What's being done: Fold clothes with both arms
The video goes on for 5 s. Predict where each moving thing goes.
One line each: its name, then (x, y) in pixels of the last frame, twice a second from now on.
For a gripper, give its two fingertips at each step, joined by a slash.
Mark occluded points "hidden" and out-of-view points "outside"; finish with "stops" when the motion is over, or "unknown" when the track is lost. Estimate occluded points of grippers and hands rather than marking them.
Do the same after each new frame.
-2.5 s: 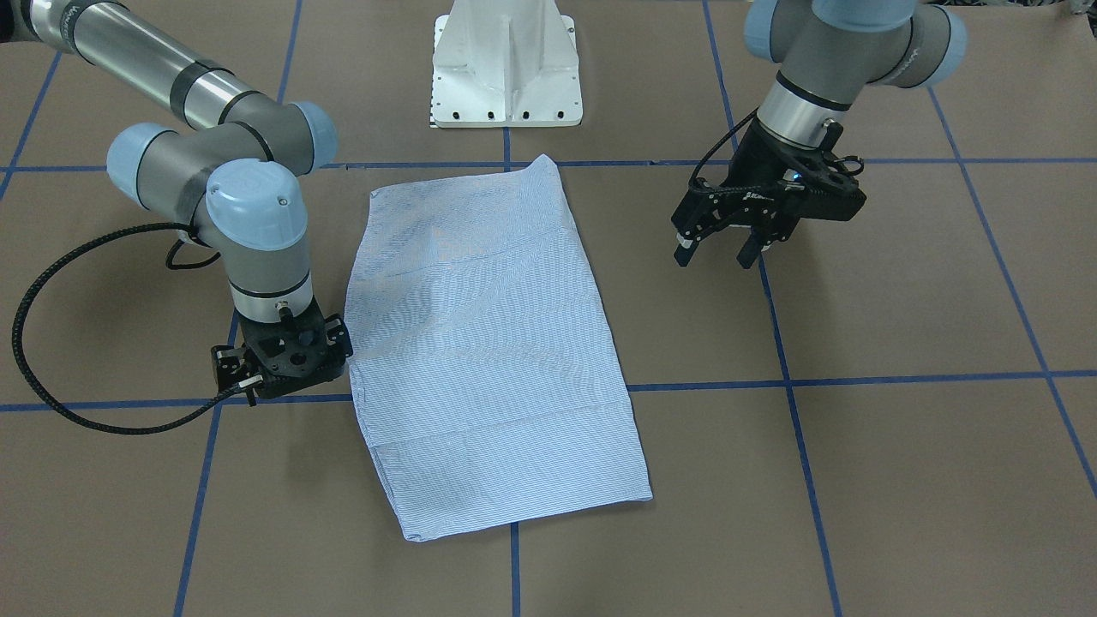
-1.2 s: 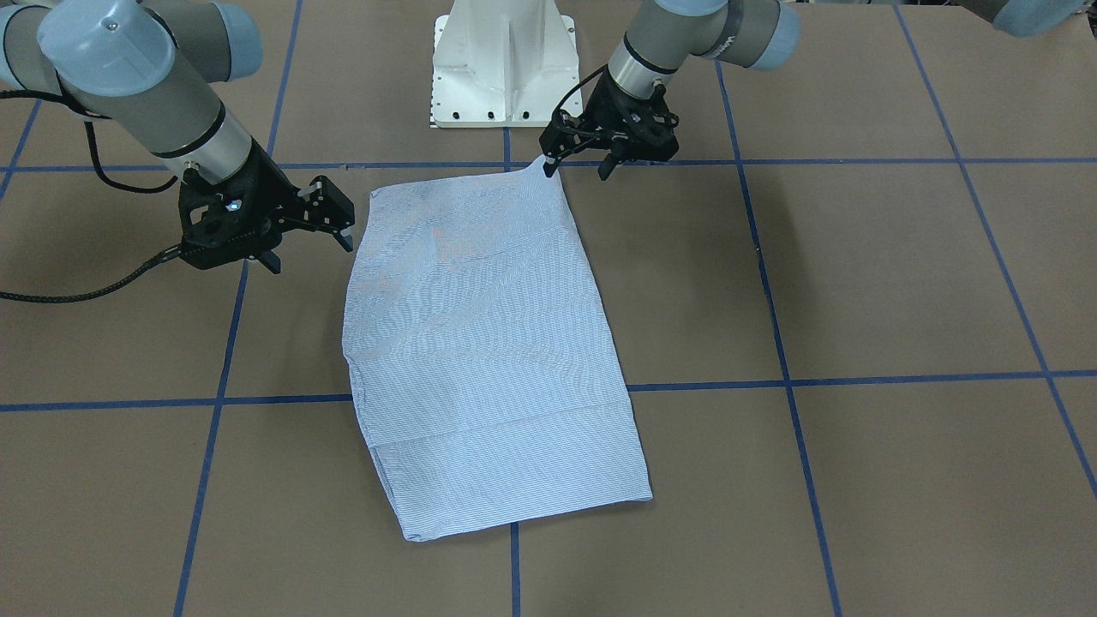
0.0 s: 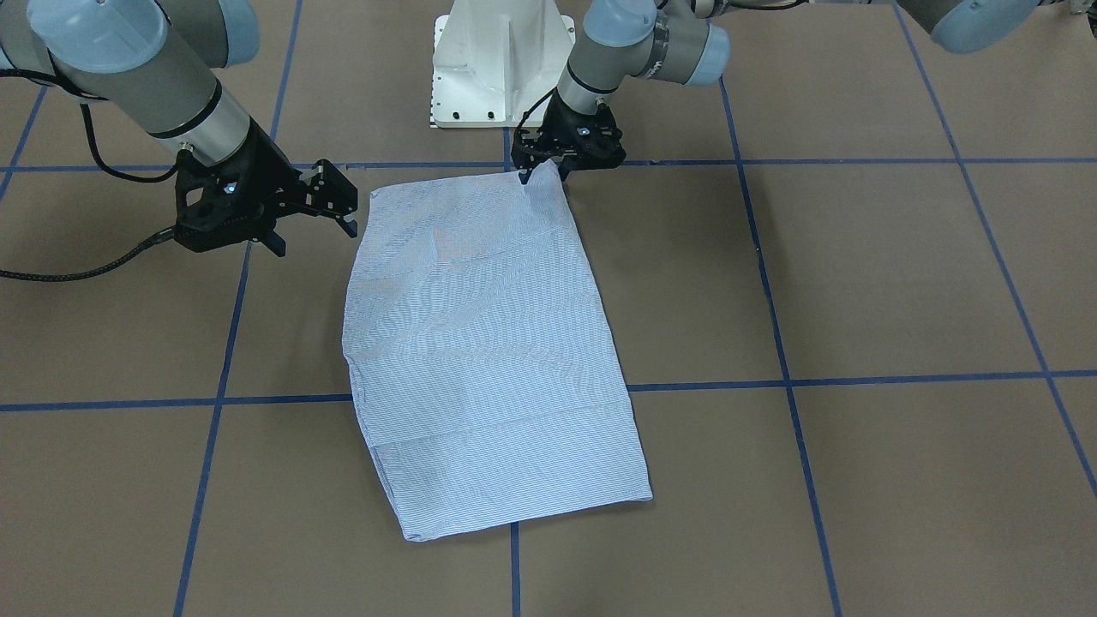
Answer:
robot's left gripper: (559, 178)/(522, 180) (547, 179)/(530, 180) (538, 173)/(535, 173) (540, 176)/(540, 176) (545, 185)/(545, 185) stops
robot's right gripper: (353, 234)/(287, 251) (352, 234)/(286, 252) (351, 235)/(285, 248) (396, 220)/(336, 221) (442, 198)/(389, 190) (444, 185)/(399, 168) (437, 185)/(396, 159) (438, 191)/(399, 164) (436, 199)/(398, 172) (436, 204)/(398, 177) (435, 208)/(397, 180)

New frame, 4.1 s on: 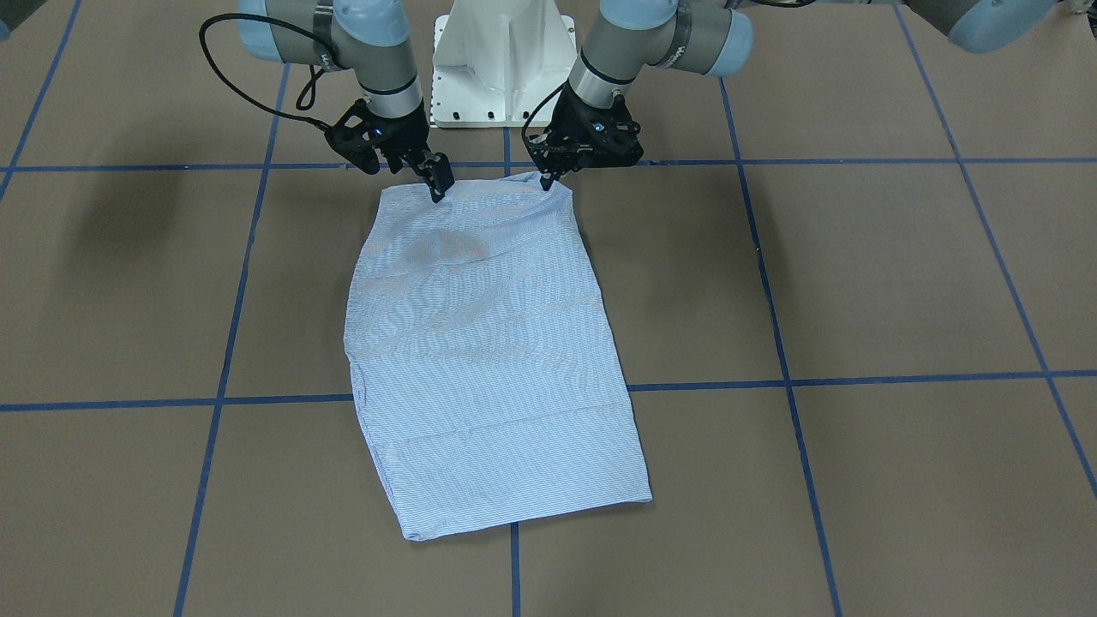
light blue striped cloth: (490, 353) (490, 353) (490, 353) (490, 353) (490, 353) (491, 344) (492, 316) (495, 285) (504, 243) (512, 215) (516, 240)
robot's left gripper: (545, 187)/(545, 187) (544, 186)/(544, 186) (544, 186)/(544, 186) (545, 186)/(544, 186) (545, 186)/(545, 186) (545, 183)/(545, 183) (552, 158)/(551, 158) (570, 117)/(570, 117) (589, 53)/(588, 53) (582, 43)/(582, 43) (600, 111)/(600, 111)
robot's right gripper: (436, 200)/(398, 173) (436, 205)/(398, 178) (435, 208)/(397, 180) (434, 208)/(398, 182) (422, 203)/(412, 195) (423, 195)/(422, 195) (430, 172)/(428, 171) (437, 116)/(436, 116) (437, 66)/(435, 65) (442, 85)/(440, 84) (446, 145)/(445, 144)

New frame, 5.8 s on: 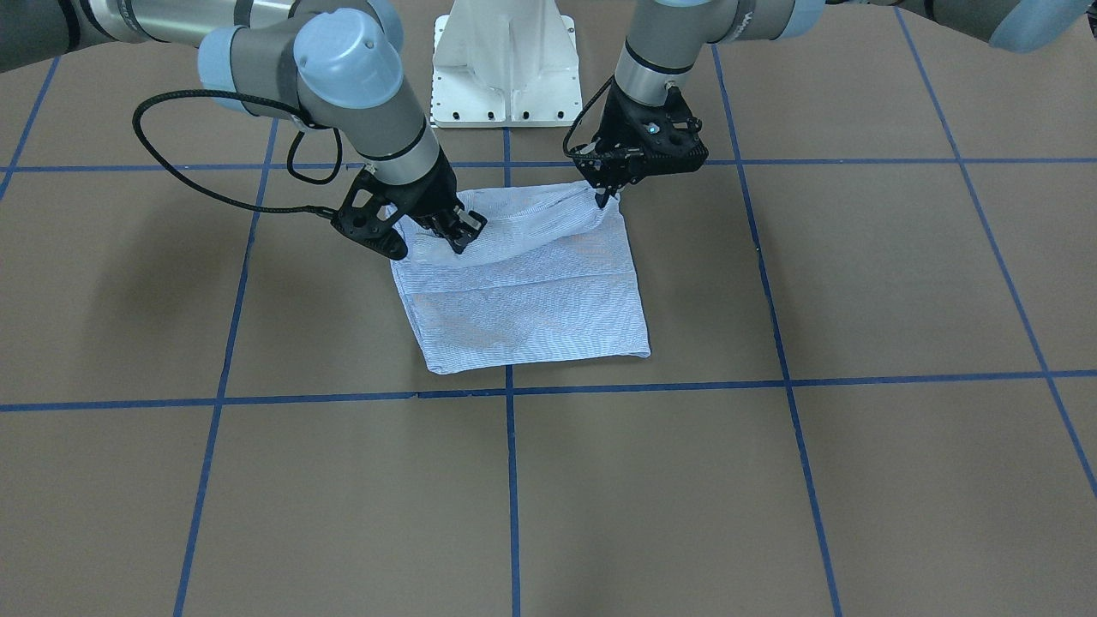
robot's left gripper: (602, 204)/(601, 204) (616, 255)/(616, 255) (615, 294)/(614, 294) (625, 306)/(624, 307) (667, 314)/(624, 323) (697, 308)/(638, 318) (787, 291)/(723, 292) (969, 288)/(894, 278) outside/(1069, 250) outside outside
robot's right gripper: (459, 248)/(458, 248) (472, 288)/(470, 287) (480, 301)/(478, 301) (476, 317)/(474, 316) (485, 341)/(450, 325) (488, 341)/(431, 321) (377, 343)/(307, 335) (147, 325)/(60, 332) outside outside outside

